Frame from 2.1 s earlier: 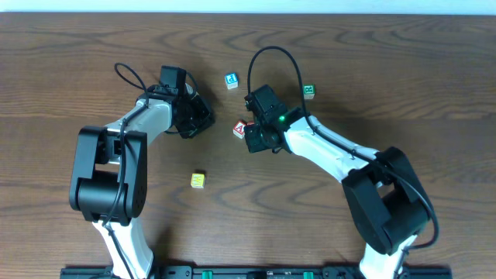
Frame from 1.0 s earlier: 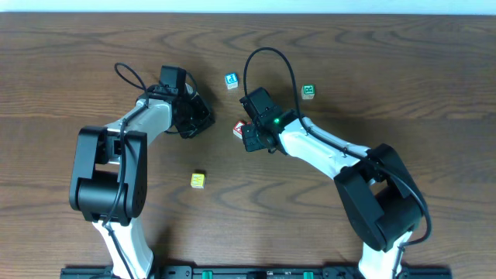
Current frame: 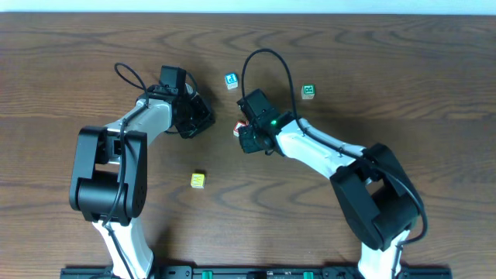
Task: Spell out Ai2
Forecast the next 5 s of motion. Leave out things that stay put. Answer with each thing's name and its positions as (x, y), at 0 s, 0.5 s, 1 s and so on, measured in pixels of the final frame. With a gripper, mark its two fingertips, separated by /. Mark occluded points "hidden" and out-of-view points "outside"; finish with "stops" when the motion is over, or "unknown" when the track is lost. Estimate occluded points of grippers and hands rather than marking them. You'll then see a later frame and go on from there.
robot's left gripper: (212, 122)/(213, 121) (212, 122)/(213, 121) (212, 122)/(213, 121) (213, 122)/(213, 121) (221, 121)/(221, 120) (230, 124)/(231, 124) stops
robot's right gripper: (250, 140)/(250, 140) (243, 143)/(243, 143) (244, 136)/(244, 136) (246, 139)/(246, 139) (285, 104)/(285, 104) (291, 107)/(291, 107) (292, 112)/(292, 112) (283, 120)/(283, 120) (279, 122)/(279, 122) (274, 124)/(274, 124) (271, 127)/(271, 127)

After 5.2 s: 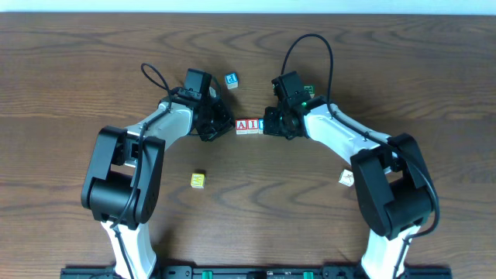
robot's left gripper: (234, 126)/(234, 126) (227, 123)/(228, 123) (216, 95)/(216, 95) (174, 115)/(212, 114) (172, 119)/(210, 118) (99, 157)/(148, 155) (117, 186)/(157, 182) (123, 191)/(161, 188) stops
robot's right gripper: (271, 127)/(271, 127) (274, 132)/(274, 132) (302, 96)/(302, 96) (329, 138)/(377, 137) (330, 146)/(379, 145) (331, 146)/(379, 145) (331, 147)/(379, 145) (331, 147)/(379, 145) (331, 147)/(379, 145) (331, 147)/(379, 145) (366, 145)/(417, 148)

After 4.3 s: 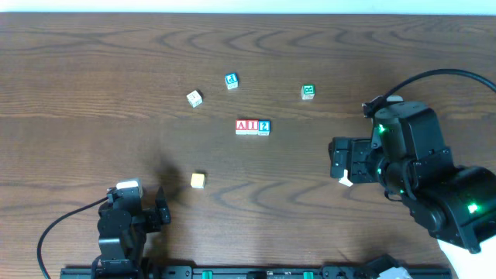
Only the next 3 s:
robot's right gripper: (331, 147)/(379, 145) (355, 134)/(407, 134) (357, 172)/(402, 176) (344, 186)/(383, 188) stops

